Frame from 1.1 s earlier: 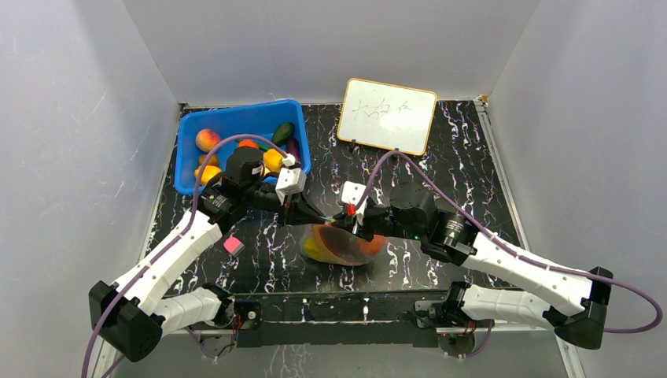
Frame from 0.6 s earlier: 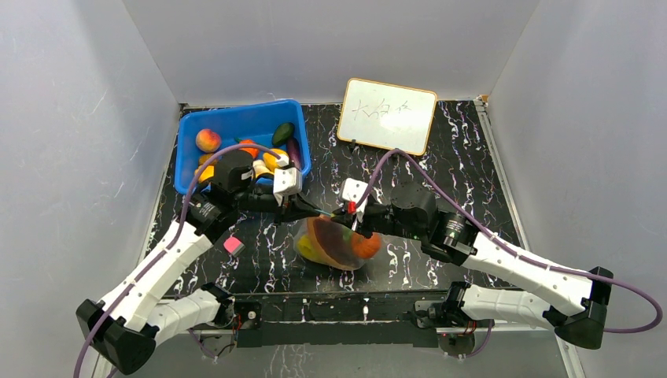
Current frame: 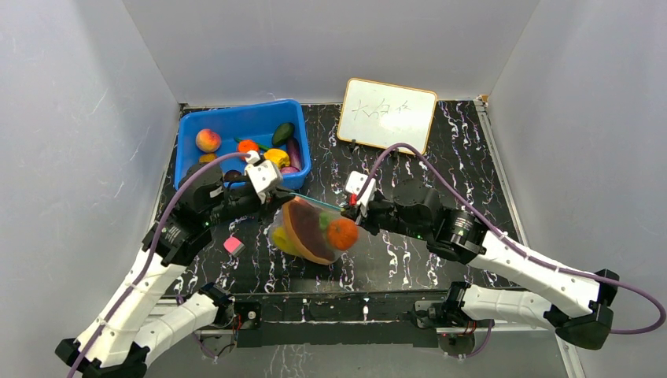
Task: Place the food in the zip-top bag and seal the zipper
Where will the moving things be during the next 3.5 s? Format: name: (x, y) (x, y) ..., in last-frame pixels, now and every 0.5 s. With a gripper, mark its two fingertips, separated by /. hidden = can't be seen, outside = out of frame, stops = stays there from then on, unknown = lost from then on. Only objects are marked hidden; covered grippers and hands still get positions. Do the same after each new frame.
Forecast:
clear zip-top bag with food: (314, 229) (317, 219) (327, 219) (353, 231) (359, 221) (372, 202) stops
robot's left gripper: (294, 192)/(294, 192) (273, 180)/(273, 180) (285, 189)/(285, 189) (307, 205)/(310, 209) (292, 159)/(314, 182) (280, 163)/(306, 179) (267, 165)/(296, 171) (267, 159)/(295, 165)
robot's right gripper: (343, 210)/(343, 210) (373, 204)/(373, 204) (386, 206)/(387, 206) (399, 209)/(399, 209) (400, 186)/(400, 185) (409, 175)/(415, 174) (390, 172)/(423, 166) (387, 171)/(416, 168)

